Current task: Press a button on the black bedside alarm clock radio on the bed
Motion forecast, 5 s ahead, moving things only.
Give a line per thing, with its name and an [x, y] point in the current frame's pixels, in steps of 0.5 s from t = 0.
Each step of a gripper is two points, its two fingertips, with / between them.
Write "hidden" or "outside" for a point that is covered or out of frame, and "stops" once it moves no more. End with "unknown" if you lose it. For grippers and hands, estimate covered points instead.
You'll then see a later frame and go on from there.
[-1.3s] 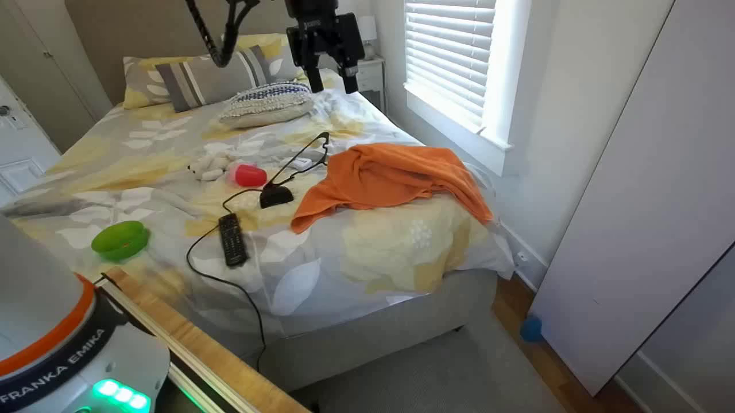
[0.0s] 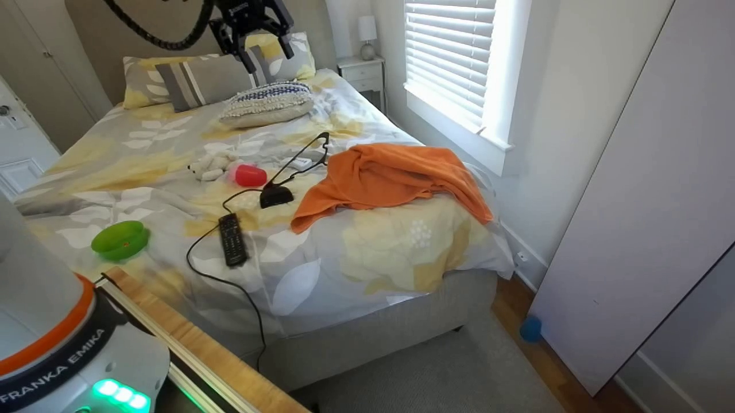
gripper: [290, 58]/[255, 72] [276, 78]/[242, 92] [282, 105]/[249, 115] [283, 104]/[250, 114] [279, 115]/[247, 124] [279, 147]/[250, 153] [281, 162]/[266, 165] [275, 178]/[274, 178] [274, 184]/[274, 184] stops

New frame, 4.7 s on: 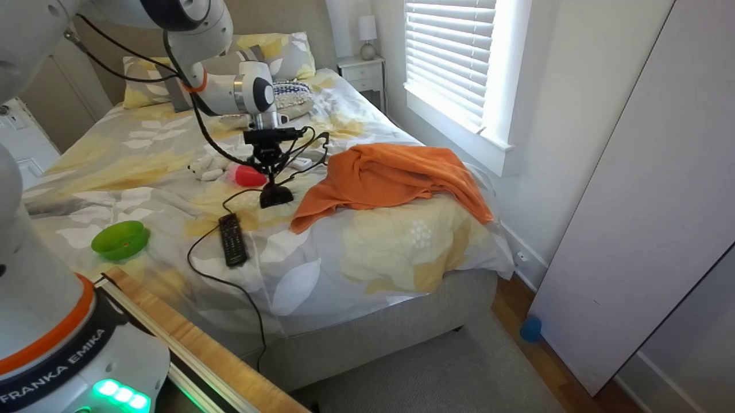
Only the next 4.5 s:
gripper: [274, 184]/[274, 184] [275, 186]/[275, 186] [275, 187]/[275, 188] [276, 190]/[275, 190] [271, 193]/[271, 193] [272, 191]/[272, 191] [273, 191]/[273, 191] [269, 194]/[269, 194] [263, 192]/[253, 194] [262, 169]/[234, 179]

